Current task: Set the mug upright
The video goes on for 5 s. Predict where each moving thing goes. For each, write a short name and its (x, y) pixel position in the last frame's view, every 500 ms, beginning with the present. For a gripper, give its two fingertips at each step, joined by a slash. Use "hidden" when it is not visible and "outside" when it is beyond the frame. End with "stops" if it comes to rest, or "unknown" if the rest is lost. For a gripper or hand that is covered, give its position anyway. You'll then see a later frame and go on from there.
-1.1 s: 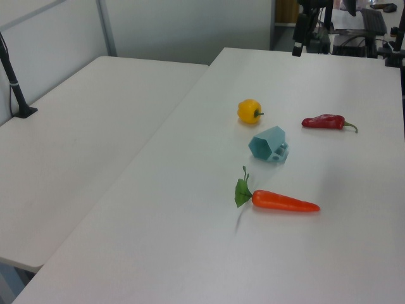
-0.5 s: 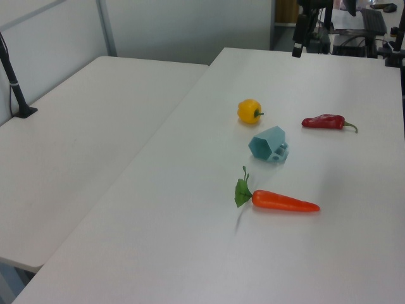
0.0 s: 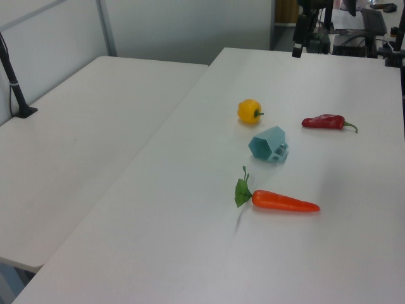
light blue hexagonal mug: (269, 144) (269, 144) (269, 144) (269, 144) (269, 144) (269, 144) (272, 142) (275, 135) (279, 126) (286, 116) (272, 115)
black two-finger gripper: (296, 56)/(312, 41) (284, 77)/(296, 61) (264, 109)/(279, 91) (248, 139)/(265, 118) (250, 148)/(264, 126) (255, 151)/(267, 128) (266, 150)/(274, 129) (274, 142)/(278, 127) (278, 128)/(281, 117) (283, 114)/(284, 104) (271, 112)/(273, 102)

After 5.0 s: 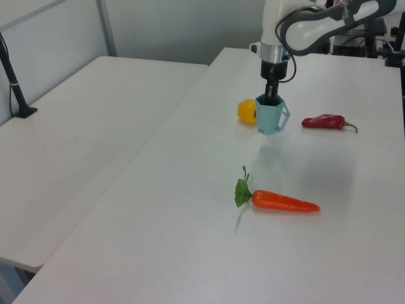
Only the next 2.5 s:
light blue hexagonal mug: (271, 115) (269, 128) (268, 131) stops
black two-finger gripper: (270, 112)/(271, 102) (267, 125)/(269, 115) (266, 127)/(269, 113) (268, 100)/(272, 84) (287, 52)/(297, 43) (302, 42)/(313, 34)

